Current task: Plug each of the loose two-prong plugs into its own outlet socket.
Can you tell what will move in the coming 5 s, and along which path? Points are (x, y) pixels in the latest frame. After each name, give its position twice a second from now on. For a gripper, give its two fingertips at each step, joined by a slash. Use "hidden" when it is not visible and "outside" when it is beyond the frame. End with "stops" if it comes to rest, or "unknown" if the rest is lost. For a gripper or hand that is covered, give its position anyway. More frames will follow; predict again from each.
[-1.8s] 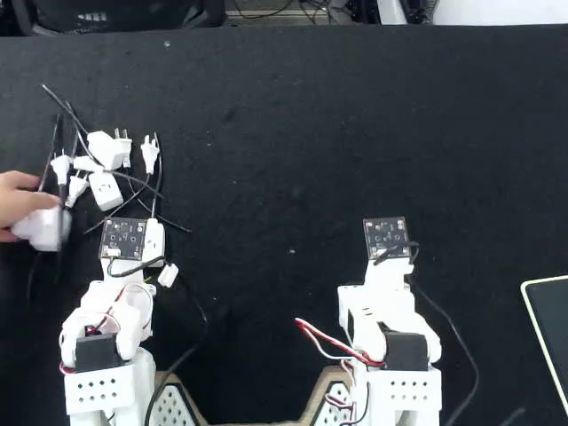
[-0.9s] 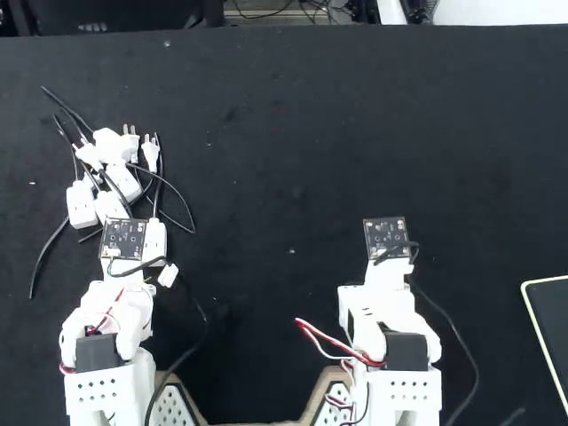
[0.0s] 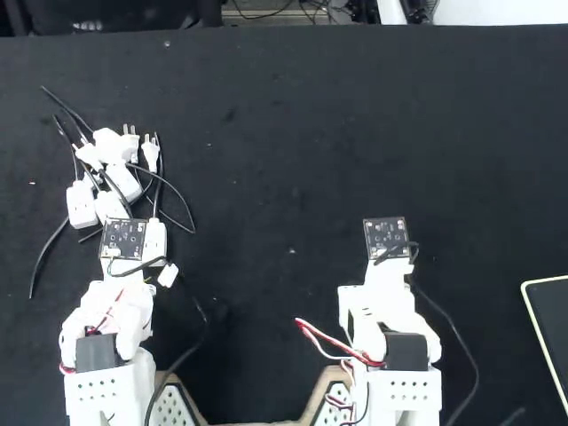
left gripper: (126, 238)/(133, 238) (128, 238)/(135, 238) (104, 241)/(111, 240) (82, 245)/(89, 242) (96, 241)/(104, 240) (113, 233)/(122, 233) (110, 212)/(122, 212) (110, 197)/(127, 197) (130, 227)/(174, 231) (135, 245)/(188, 253) (133, 246)/(167, 248)

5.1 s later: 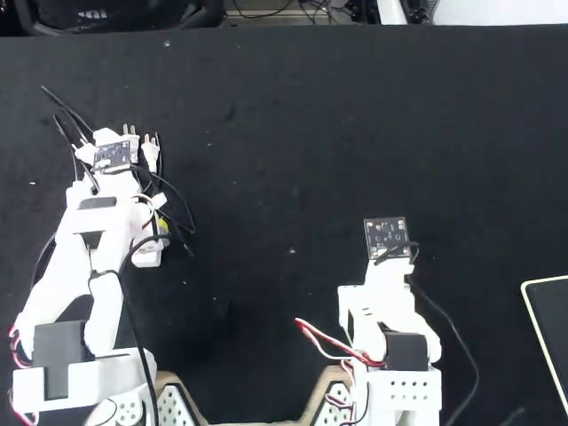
white socket with black cord: (147, 243) hidden hidden hidden hidden (294, 255) stops
white socket with black cord: (82, 205) (82, 205) (82, 205) (82, 205) (82, 205) (82, 205) (82, 205) (82, 205) hidden hidden (36, 214)
white two-prong plug: (88, 154) hidden hidden hidden hidden (240, 161) hidden hidden hidden hidden hidden
white two-prong plug: (91, 182) (91, 182) (91, 182) (91, 182) (91, 182) (91, 182) (91, 182) (91, 182) hidden hidden (60, 177)
left gripper: (133, 246)/(162, 246) (187, 232)/(214, 237) (241, 217)/(266, 229) (221, 209)/(249, 218) (200, 201)/(232, 206) (199, 193)/(228, 196) (228, 184)/(245, 186) (210, 190)/(219, 189) (112, 203)/(120, 200) (84, 191)/(103, 189) (147, 171)/(187, 171)
right gripper: (373, 238)/(380, 238) (379, 218)/(386, 218) (384, 199)/(391, 198) (350, 197)/(358, 196) (316, 196)/(324, 194) (304, 195)/(312, 192) (325, 193)/(332, 192) (337, 193)/(344, 192) stops

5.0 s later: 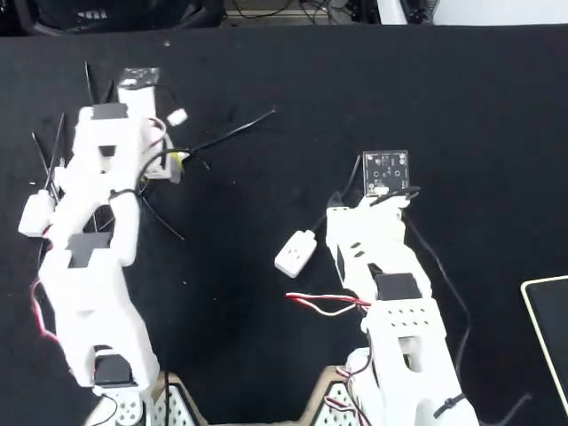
white socket with black cord: (36, 214) (36, 214) hidden (30, 215) (30, 215) (30, 215) (30, 215) (30, 215) (29, 220) (27, 233) (25, 234)
white two-prong plug: (172, 161) hidden (162, 149) (162, 149) hidden hidden hidden hidden hidden hidden hidden
left gripper: (147, 171)/(187, 171) (147, 169)/(166, 165) (91, 169)/(108, 164) (110, 150)/(151, 155) (136, 149)/(181, 160) (147, 153)/(182, 164) (122, 155)/(147, 162) (81, 159)/(97, 160) (51, 174)/(71, 173) (35, 207)/(82, 206) (106, 225)/(145, 227)

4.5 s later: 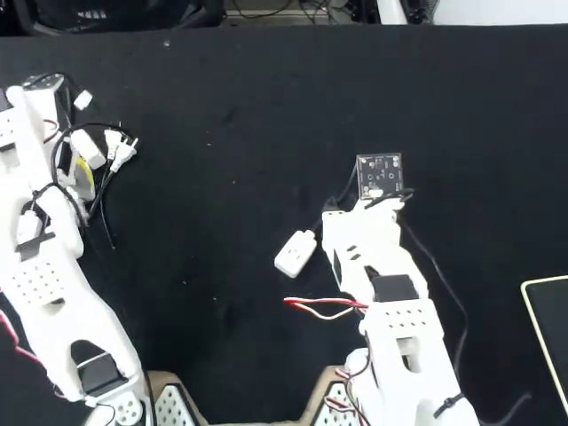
white socket with black cord: (296, 254) (296, 254) (296, 254) (296, 254) (296, 255) (296, 256) (298, 257) (303, 258) (318, 263) stops
left gripper: (35, 207)/(82, 206) (106, 225)/(145, 227) (177, 242)/(209, 248) (213, 250)/(240, 255) (195, 242)/(225, 244) (177, 234)/(209, 232) (170, 231)/(202, 227) stops
right gripper: (332, 197)/(339, 196) (330, 200)/(337, 199) (329, 203)/(336, 202) (325, 212)/(333, 209) (317, 230)/(329, 225) (310, 248)/(325, 240) (310, 258)/(326, 250) (316, 263)/(329, 256) (331, 261)/(347, 258) (316, 253)/(347, 250) (306, 264)/(339, 260)

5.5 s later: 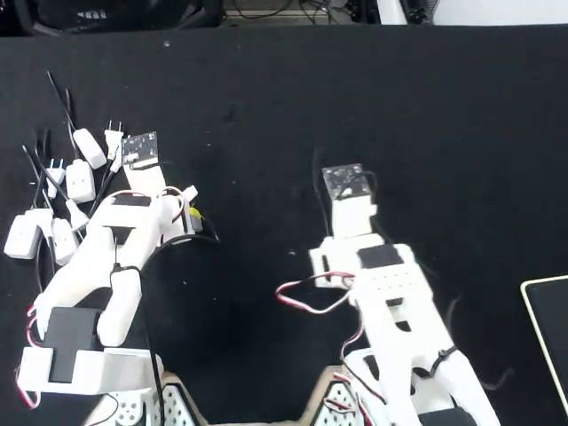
white socket with black cord: (332, 264) (312, 271) hidden (288, 279) (288, 279) (284, 271) (273, 251) (273, 245) stops
left gripper: (170, 231)/(202, 227) (163, 231)/(195, 225) (112, 237)/(138, 222) (112, 237)/(138, 222) (112, 237)/(138, 222) (112, 237)/(138, 222) (112, 237)/(138, 222) (112, 237)/(138, 222) (98, 231)/(128, 215) (62, 216)/(103, 197) (31, 224)/(61, 206)
right gripper: (318, 264)/(346, 262) (301, 276)/(325, 261) (284, 306)/(291, 279) (288, 288)/(310, 259) (288, 296)/(302, 267) (283, 287)/(293, 259) (273, 265)/(280, 238) (281, 258)/(295, 229) (289, 250)/(305, 227) (296, 241)/(305, 234) (297, 240)/(305, 235)

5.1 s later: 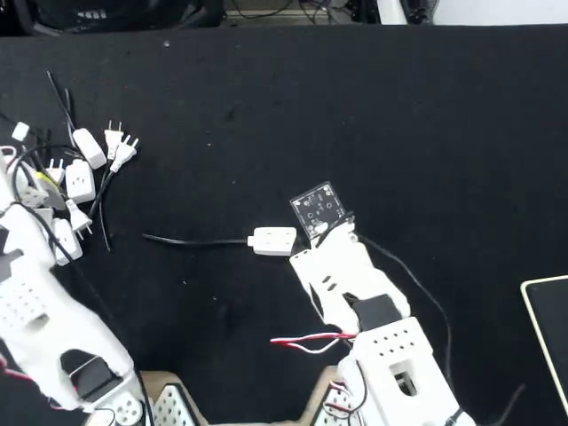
white two-prong plug: (43, 220) (43, 220) hidden hidden hidden hidden hidden (313, 215) hidden (313, 215) hidden
left gripper: (25, 226)/(52, 209) (31, 225)/(49, 213) (41, 204)/(54, 196) (94, 196)/(106, 192) (215, 206)/(227, 208) (269, 217)/(284, 221) (224, 228)/(245, 228) (179, 239)/(207, 235) (160, 244)/(191, 237) stops
right gripper: (297, 240)/(305, 235) (297, 241)/(305, 237) (307, 237)/(315, 233) (319, 232)/(327, 229) (334, 226)/(342, 225) (338, 223)/(346, 221) (323, 224)/(334, 219) (308, 225)/(321, 217) (300, 227)/(323, 221) (305, 225)/(332, 225) (302, 220)/(327, 226)

